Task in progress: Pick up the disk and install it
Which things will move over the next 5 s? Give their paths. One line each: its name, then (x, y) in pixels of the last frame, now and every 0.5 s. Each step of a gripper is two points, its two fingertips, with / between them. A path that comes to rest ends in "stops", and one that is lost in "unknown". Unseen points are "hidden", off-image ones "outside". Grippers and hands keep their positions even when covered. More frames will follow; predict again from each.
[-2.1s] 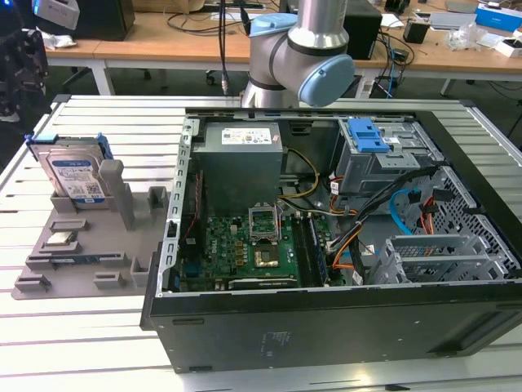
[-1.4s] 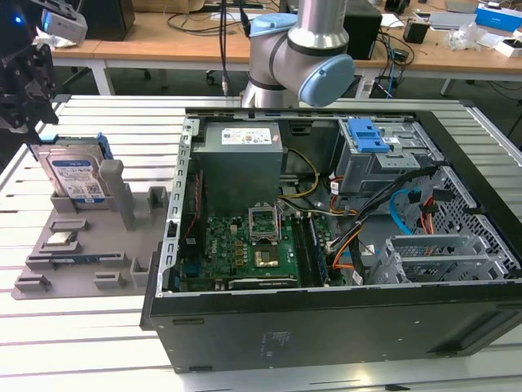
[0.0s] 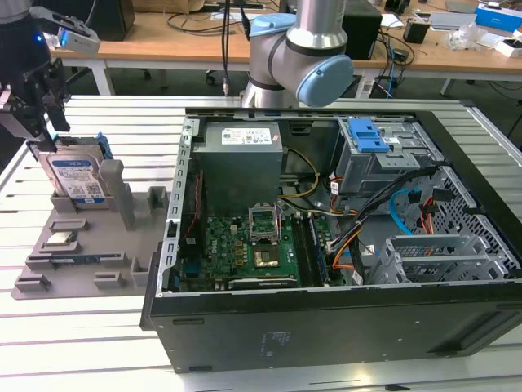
gripper: (73, 149)/(64, 169) (76, 154)/(67, 173) (78, 158)/(70, 177) (81, 162)/(72, 181) (82, 165)/(74, 184) (85, 169)/(77, 188) (85, 170)/(77, 189) (87, 170)/(79, 189) (89, 170)/(82, 189) (89, 172)/(83, 187) (88, 174)/(84, 186)

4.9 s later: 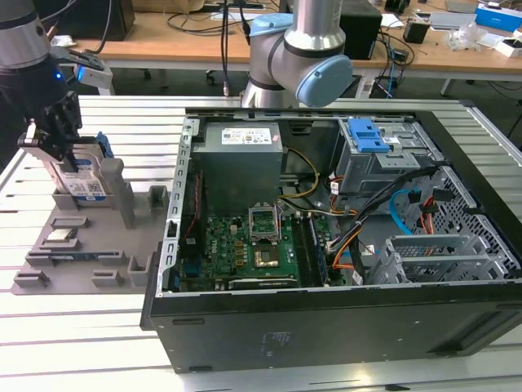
hard disk in blue caddy: (77, 171) (77, 171) (77, 171) (77, 169) (76, 166) (74, 162) (72, 158) (70, 152) (68, 146) (66, 141) (64, 135)
gripper: (88, 174)/(84, 186) (89, 174)/(84, 186) (89, 174)/(84, 186) (88, 173)/(84, 184) (87, 170)/(82, 182) (85, 167)/(80, 178) (83, 161)/(78, 173) (80, 156)/(75, 168) (77, 149)/(71, 161) (73, 143)/(68, 154) (71, 137)/(65, 149)

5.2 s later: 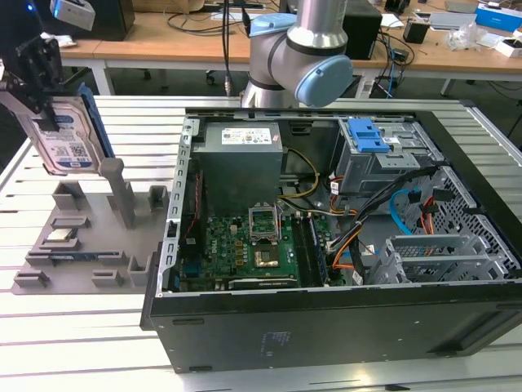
hard disk in blue caddy: (63, 133) (60, 123) (57, 114) (54, 104) (51, 96) (48, 88) (45, 80) (42, 72) (39, 62) (36, 53) (36, 47)
gripper: (70, 135)/(64, 147) (65, 126)/(59, 137) (61, 118)/(55, 129) (57, 109)/(50, 121) (53, 102)/(46, 113) (49, 93)/(41, 104) (45, 86)/(38, 97) (42, 79)/(34, 90) (37, 69)/(28, 80) (32, 60)/(24, 70) (30, 56)/(22, 67)

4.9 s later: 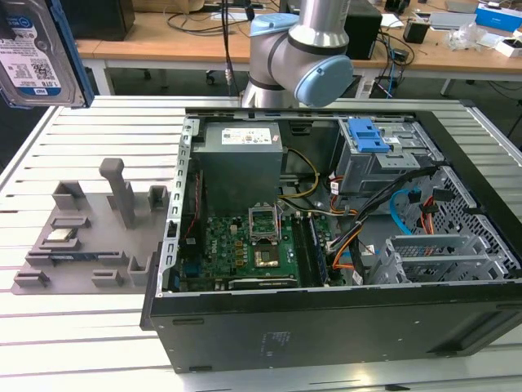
hard disk in blue caddy: (34, 47) (41, 47) (57, 47) (79, 47) (104, 48) (128, 48) (152, 48) (176, 48) (200, 48) (222, 48) (242, 48)
gripper: (30, 56)/(22, 67) (32, 56)/(23, 66) (53, 55)/(45, 66) (73, 54)/(67, 65) (101, 53)/(95, 63) (129, 52)/(124, 62) (153, 51)/(149, 61) (183, 50)/(181, 60) (203, 49)/(202, 59) (223, 49)/(222, 58) (237, 48)/(237, 58)

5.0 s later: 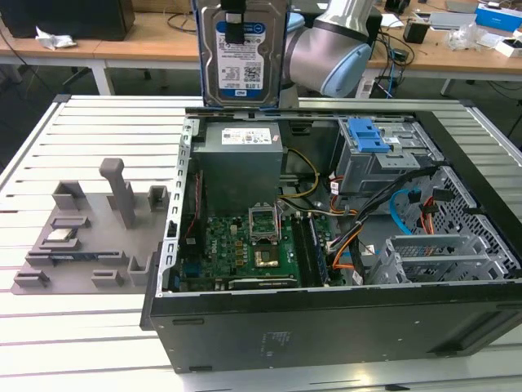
hard disk in blue caddy: (242, 48) (253, 49) (259, 49) (259, 49) (260, 52) (261, 57) (262, 63) (263, 68) (263, 73) (264, 78) (265, 84)
gripper: (237, 48)/(237, 58) (252, 48)/(253, 57) (255, 48)/(256, 57) (256, 48)/(256, 58) (256, 51)/(257, 61) (257, 55)/(258, 66) (258, 62)/(259, 73) (260, 68)/(261, 80) (261, 74)/(262, 86) (262, 79)/(263, 91) (263, 83)/(264, 96)

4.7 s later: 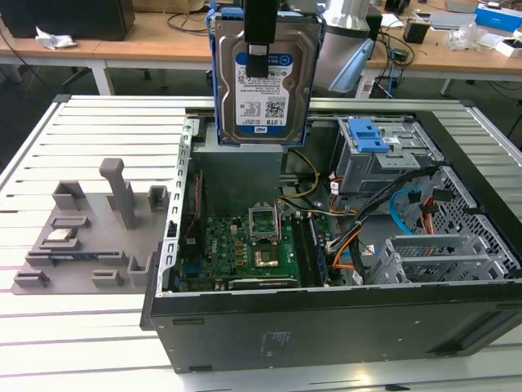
hard disk in blue caddy: (264, 80) (265, 86) (266, 93) (267, 98) (268, 103) (268, 109) (270, 118) (271, 128) (272, 137) (274, 146) (275, 153)
gripper: (262, 81)/(263, 93) (263, 85)/(264, 98) (264, 92)/(266, 105) (266, 97)/(267, 111) (267, 103)/(268, 117) (268, 108)/(269, 123) (269, 115)/(271, 131) (272, 127)/(273, 143) (274, 137)/(276, 154) (275, 142)/(277, 161) (276, 149)/(279, 169)

